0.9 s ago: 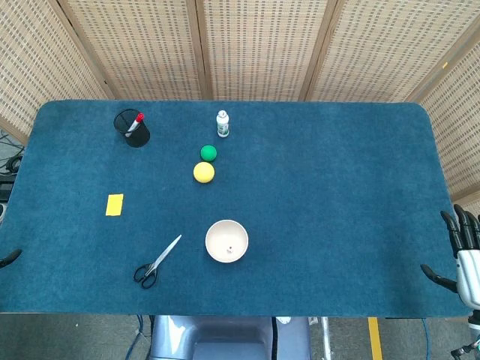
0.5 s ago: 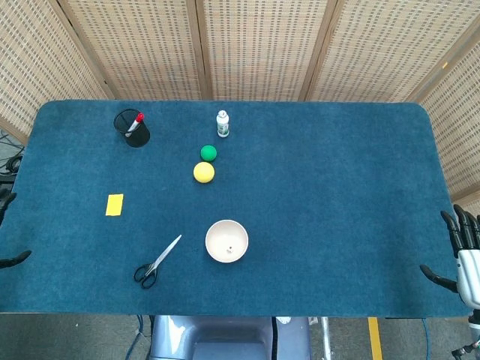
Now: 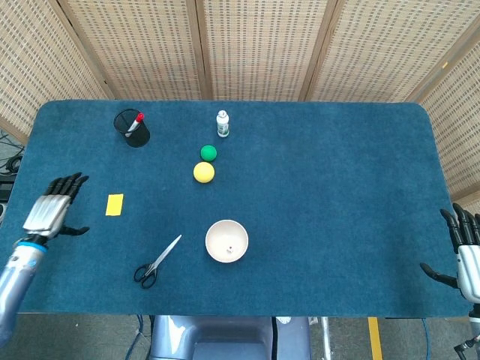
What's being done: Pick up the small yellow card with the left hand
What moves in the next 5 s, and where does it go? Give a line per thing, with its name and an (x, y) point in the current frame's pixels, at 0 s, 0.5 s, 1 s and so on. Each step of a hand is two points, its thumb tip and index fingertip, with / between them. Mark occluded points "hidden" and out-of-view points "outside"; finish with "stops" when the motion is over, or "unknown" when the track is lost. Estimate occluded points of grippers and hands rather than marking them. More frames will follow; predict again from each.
left robot hand: (89, 229)/(89, 177) (109, 219)/(108, 177) (109, 219)/(108, 180) (112, 217)/(110, 179) (114, 214)/(113, 176) (118, 200)/(117, 164) (107, 202)/(109, 172) (105, 215)/(107, 200) (109, 215)/(110, 205) (111, 213)/(111, 207) (112, 206)/(113, 203)

